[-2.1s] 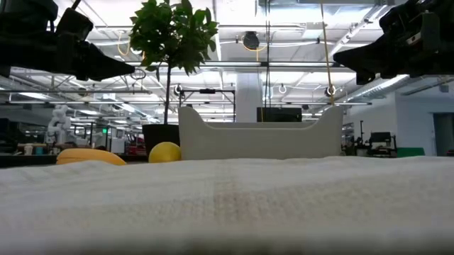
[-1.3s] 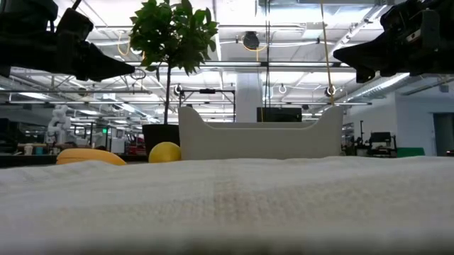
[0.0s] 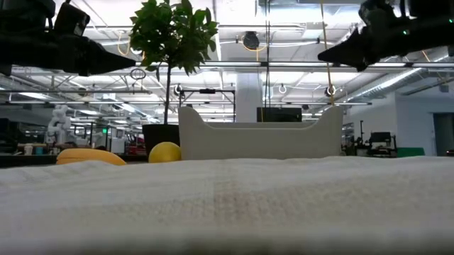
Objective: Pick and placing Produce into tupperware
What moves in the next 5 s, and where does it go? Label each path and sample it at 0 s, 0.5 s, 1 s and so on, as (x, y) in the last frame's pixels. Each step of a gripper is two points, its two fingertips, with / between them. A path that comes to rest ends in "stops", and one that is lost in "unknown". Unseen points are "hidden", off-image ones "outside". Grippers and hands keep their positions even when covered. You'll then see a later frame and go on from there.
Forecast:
robot's right gripper: (318, 56)/(318, 56) (299, 62)/(299, 62) (289, 83)/(289, 83) (289, 101)/(289, 101) (297, 105)/(297, 106) (299, 107)/(298, 108) (304, 120)/(302, 121) (323, 137)/(317, 138) (316, 143)/(312, 144) (320, 151)/(316, 151) (321, 160)/(318, 159)

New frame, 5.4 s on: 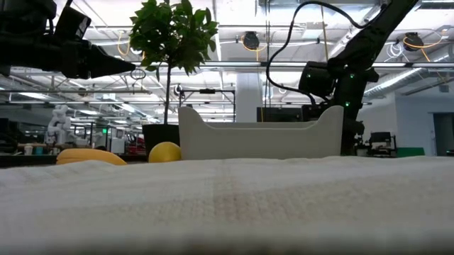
red toy pepper with green stem: hidden hidden hidden hidden (304, 129) (293, 116) (293, 113) (293, 112) (290, 109) (284, 102) (280, 93)
robot's right gripper: (326, 167)/(323, 164) (329, 175)/(326, 172) (323, 171)/(321, 169) (312, 157)/(311, 156) (301, 138)/(300, 138) (290, 119)/(288, 120) (292, 117)/(290, 120) (292, 117)/(290, 120) (289, 116)/(286, 118) (288, 114)/(286, 117) (275, 93)/(272, 97)

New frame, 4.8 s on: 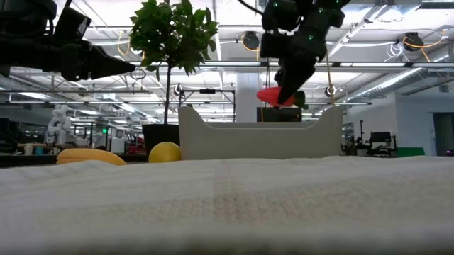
red toy pepper with green stem: (281, 98) (278, 87) (273, 80) (265, 80) (260, 81) (259, 83) (259, 89) (259, 98) (261, 112) (262, 119) (264, 123)
robot's right gripper: (279, 102)/(277, 106) (274, 89)/(271, 94) (277, 85)/(272, 91) (264, 74)/(258, 81) (257, 93)/(251, 98) (259, 89)/(251, 93) (260, 100)/(253, 103) (259, 123)/(252, 124) (260, 129)/(255, 128) (260, 139)/(255, 137) (261, 136)/(257, 131)

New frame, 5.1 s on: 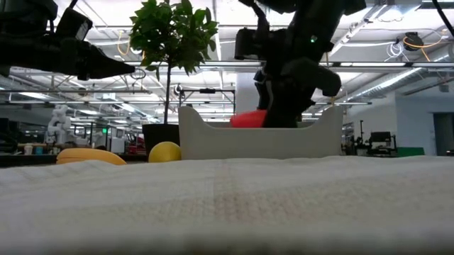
grey plastic container: (260, 138) (275, 137) (275, 137) (275, 137) (275, 137) (275, 137) (275, 137) (275, 137) (273, 138) (267, 138) (261, 138)
robot's right gripper: (262, 139)/(258, 134) (265, 158)/(260, 150) (267, 159)/(262, 152) (267, 153)/(260, 146) (231, 107)/(229, 104) (217, 107)/(217, 107) (212, 111)/(212, 111) (209, 129)/(209, 129) stops

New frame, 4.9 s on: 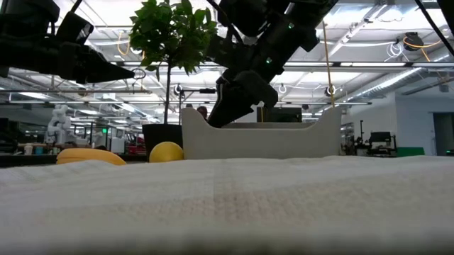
robot's right gripper: (208, 129)/(208, 129) (212, 117)/(212, 117) (212, 110)/(212, 110) (218, 119)/(218, 119) (217, 118)/(217, 118) (218, 119)/(218, 119) (215, 118)/(215, 118) (217, 96)/(217, 96) (237, 50)/(237, 50) (278, 60)/(278, 60) (301, 73)/(301, 73)

